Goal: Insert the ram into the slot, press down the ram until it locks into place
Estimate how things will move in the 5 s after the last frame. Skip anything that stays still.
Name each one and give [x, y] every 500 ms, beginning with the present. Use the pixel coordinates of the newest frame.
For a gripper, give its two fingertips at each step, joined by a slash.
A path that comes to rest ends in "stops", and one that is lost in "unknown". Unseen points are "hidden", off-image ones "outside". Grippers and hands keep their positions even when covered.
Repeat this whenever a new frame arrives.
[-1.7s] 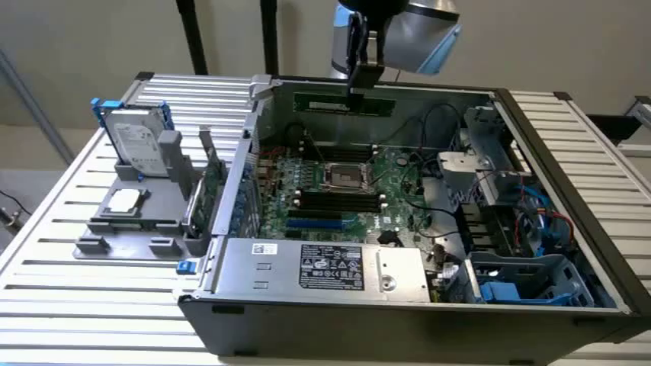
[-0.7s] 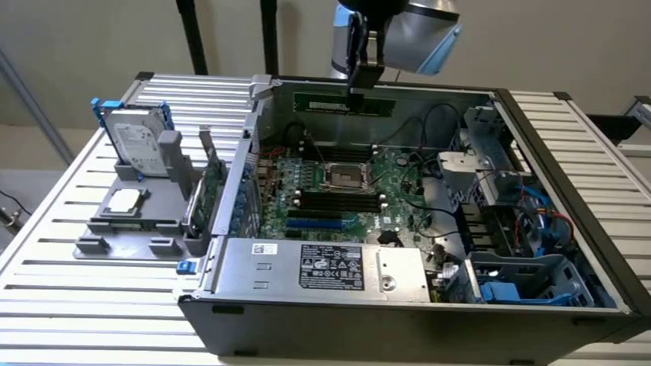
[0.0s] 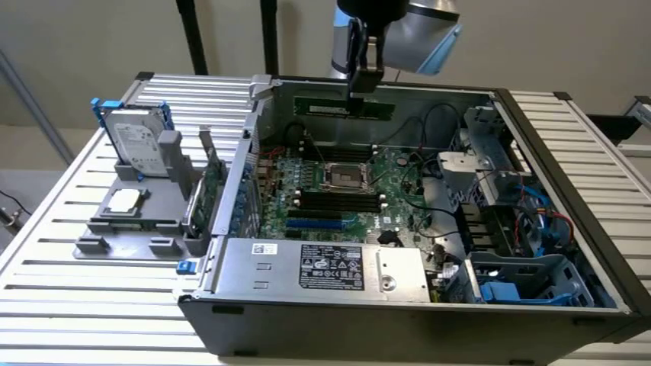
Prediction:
green RAM module: [344, 109] [344, 114] [344, 120] [344, 125] [345, 131] [344, 135] [344, 140] [343, 145] [343, 150] [342, 154] [342, 159]
gripper: [358, 101]/[358, 102] [357, 106]/[357, 107] [356, 111]/[356, 113] [356, 116]/[357, 118] [356, 121]/[356, 123] [355, 126]/[355, 127] [354, 131]/[354, 132] [353, 135]/[353, 137] [352, 140]/[353, 141] [352, 145]/[352, 146] [351, 149]/[351, 150]

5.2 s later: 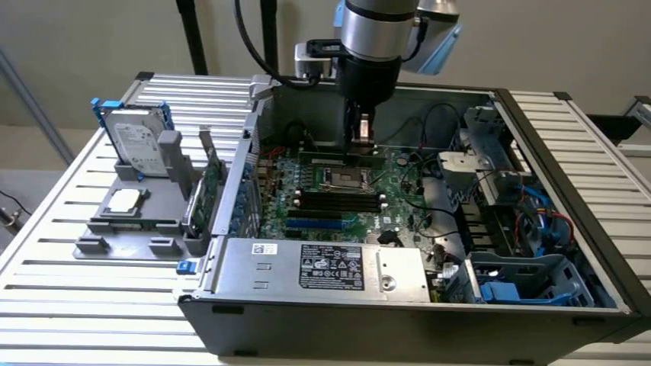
green RAM module: [342, 161] [342, 165] [342, 169] [342, 173] [342, 177] [342, 181] [342, 184] [342, 186] stops
gripper: [350, 151]/[350, 152] [350, 155]/[350, 156] [349, 159]/[349, 161] [350, 163]/[350, 164] [349, 166]/[349, 168] [349, 170]/[349, 171] [348, 172]/[348, 174] [348, 174]/[348, 175] stops

